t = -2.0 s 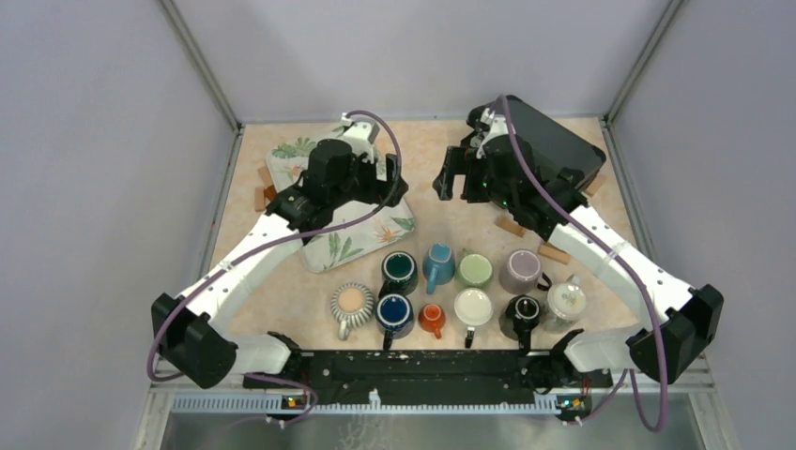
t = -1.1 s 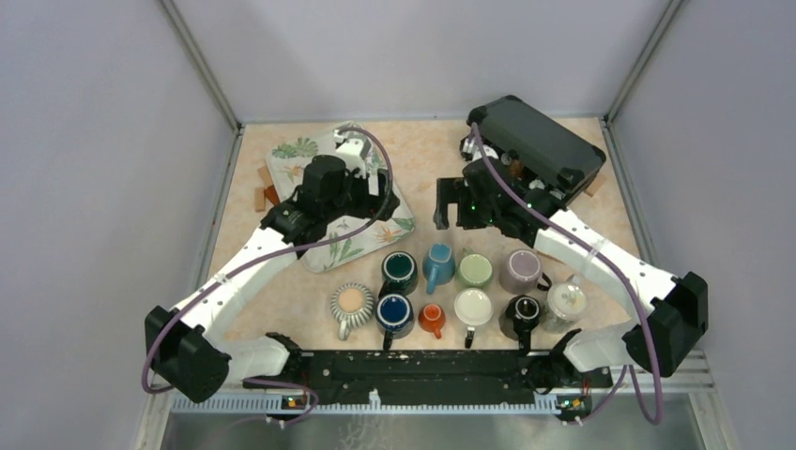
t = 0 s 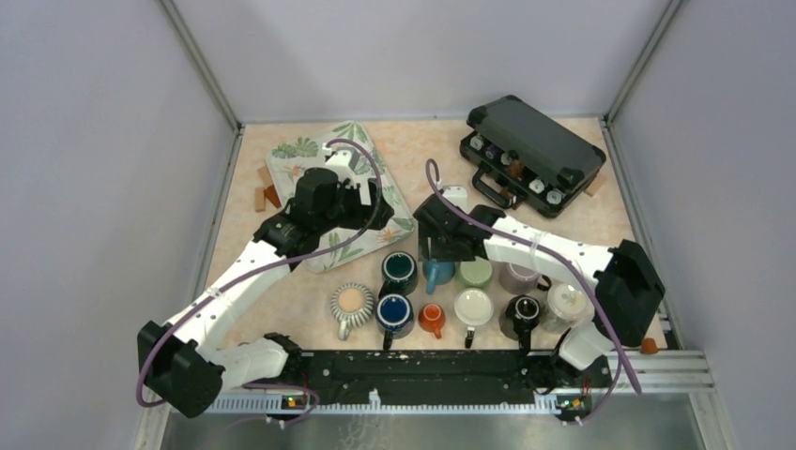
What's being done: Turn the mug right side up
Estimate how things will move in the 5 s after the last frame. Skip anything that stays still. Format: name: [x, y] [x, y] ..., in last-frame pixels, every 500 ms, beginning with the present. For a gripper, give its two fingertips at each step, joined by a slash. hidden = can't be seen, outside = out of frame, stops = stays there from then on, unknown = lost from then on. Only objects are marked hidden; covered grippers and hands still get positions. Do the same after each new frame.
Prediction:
light blue mug: [439, 265] [437, 265] [448, 248] [448, 247] [446, 244] [446, 240] [446, 238] [445, 237] [445, 236] [445, 236] [439, 211]
robot's right gripper: [425, 255]/[454, 254] [428, 251]/[451, 249] [430, 234]/[465, 231] [436, 239]/[465, 238] [440, 245]/[454, 245] [446, 241]/[457, 241] [443, 241]/[453, 240] [442, 245]/[454, 244] [444, 243]/[449, 243] [444, 242]/[448, 242] [441, 220]/[446, 221]

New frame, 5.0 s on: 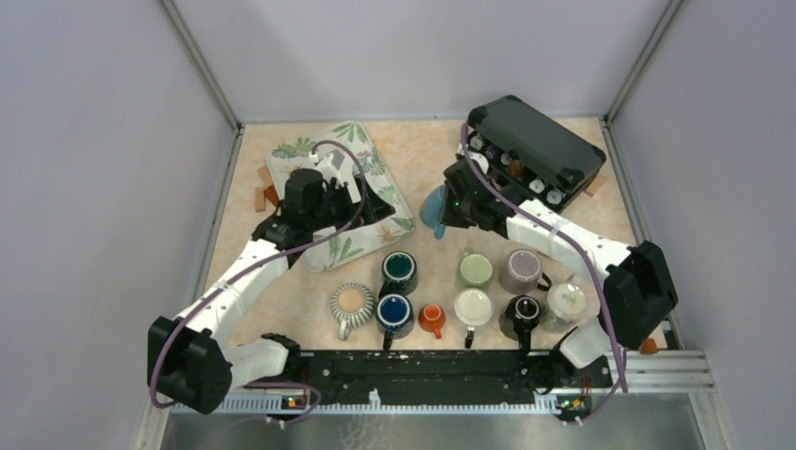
light blue mug: [439, 209] [415, 169] [397, 148] [390, 145] [388, 145] [390, 147] [382, 147] [355, 133] [345, 124] stops
robot's left gripper: [369, 216]/[394, 209] [377, 200]/[391, 189] [385, 188]/[388, 176] [387, 177]/[386, 170] [387, 174]/[386, 171] [388, 177]/[388, 175] [381, 174]/[383, 172] [353, 149]/[357, 147] [349, 148]/[354, 147] [346, 136]/[350, 136] [343, 141]/[347, 141]
robot's right gripper: [440, 217]/[445, 217] [414, 176]/[418, 177] [399, 159]/[401, 160] [395, 160]/[397, 162] [393, 159]/[394, 161] [393, 165]/[397, 170] [399, 175]/[417, 184] [423, 182]/[451, 189] [444, 188]/[475, 194] [453, 191]/[485, 197] [452, 193]/[483, 197]

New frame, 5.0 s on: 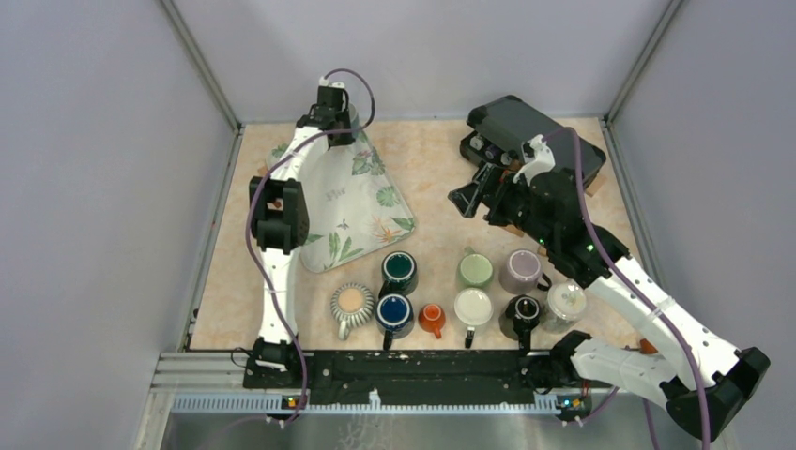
light green mug: [474, 270] [474, 270] [474, 270] [474, 270] [474, 270] [474, 270] [474, 270] [466, 259] [453, 241] stops
robot's left gripper: [343, 141]/[347, 141] [344, 141]/[349, 141] [341, 139]/[352, 137] [335, 136]/[358, 132] [332, 135]/[363, 127] [367, 184]/[397, 183] [368, 199]/[397, 200] [370, 200]/[398, 201] [370, 203]/[398, 204] [369, 204]/[396, 205] [353, 204]/[381, 202]
robot's right gripper: [451, 193]/[483, 198] [450, 193]/[481, 198] [448, 194]/[479, 199] [446, 196]/[477, 200] [444, 214]/[478, 217] [454, 251]/[491, 251] [461, 279]/[499, 279] [458, 281]/[491, 280] [438, 237]/[473, 234] [438, 220]/[474, 216] [423, 195]/[450, 187]

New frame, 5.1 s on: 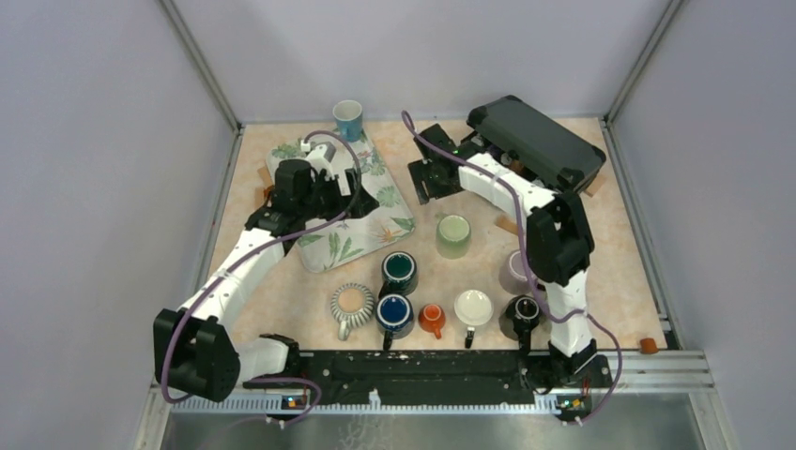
light green mug: [453, 235] [455, 237] [460, 242] [463, 244] [466, 245] [466, 246] [464, 248] [463, 249] [463, 248] [465, 242] [468, 232]
robot's right gripper: [425, 201]/[448, 193] [419, 218]/[437, 210] [412, 239]/[431, 230] [424, 242]/[447, 234] [427, 217]/[453, 207] [427, 230]/[453, 218] [416, 241]/[441, 228] [433, 229]/[465, 222] [459, 263]/[484, 261] [464, 253]/[481, 250] [472, 243]/[492, 240]

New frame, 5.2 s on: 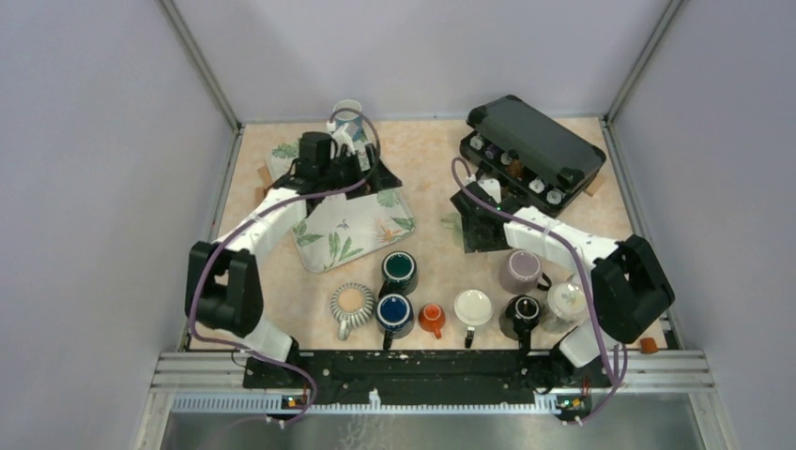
light green mug: [469, 229] [470, 226] [469, 225] [464, 221] [459, 210] stops
robot's left gripper: [380, 189]/[402, 183] [438, 193]/[458, 185] [454, 203]/[472, 194] [448, 215]/[467, 206] [444, 213]/[463, 203] [445, 217]/[462, 204] [454, 216]/[469, 200] [412, 188]/[429, 173] [381, 188]/[404, 181] [378, 199]/[401, 193] [378, 202]/[401, 196]
robot's right gripper: [477, 247]/[498, 245] [478, 243]/[502, 243] [482, 239]/[506, 241] [481, 227]/[505, 228] [473, 210]/[497, 211] [469, 213]/[494, 213] [472, 209]/[497, 211] [458, 213]/[479, 214] [451, 224]/[463, 225] [454, 218]/[461, 219] [455, 217]/[460, 218]

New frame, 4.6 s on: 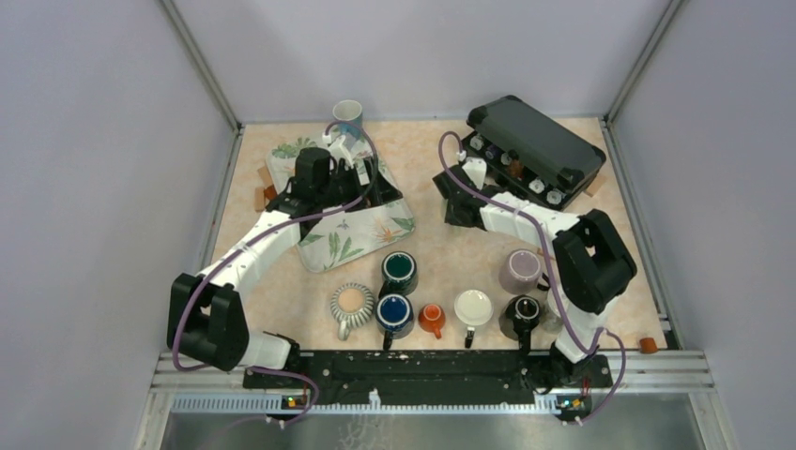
light green mug: [461, 208] [461, 208] [449, 195] [429, 171] [407, 145] [402, 141] [399, 139] [400, 137] [400, 147] [367, 141] [330, 128]
robot's left gripper: [378, 200]/[401, 194] [378, 203]/[401, 197] [383, 206]/[402, 195] [390, 199]/[403, 186] [397, 184]/[403, 173] [401, 178]/[403, 170] [407, 175]/[407, 169] [407, 171]/[407, 169] [406, 179]/[407, 177] [378, 172]/[381, 170] [333, 157]/[337, 155]
robot's right gripper: [454, 216]/[462, 217] [456, 217]/[460, 218] [447, 209]/[451, 209] [429, 172]/[432, 174] [409, 163]/[411, 165] [404, 159]/[405, 161] [403, 160]/[404, 161] [402, 159]/[403, 161] [399, 164]/[408, 172] [408, 173]/[430, 182] [430, 181]/[457, 186]

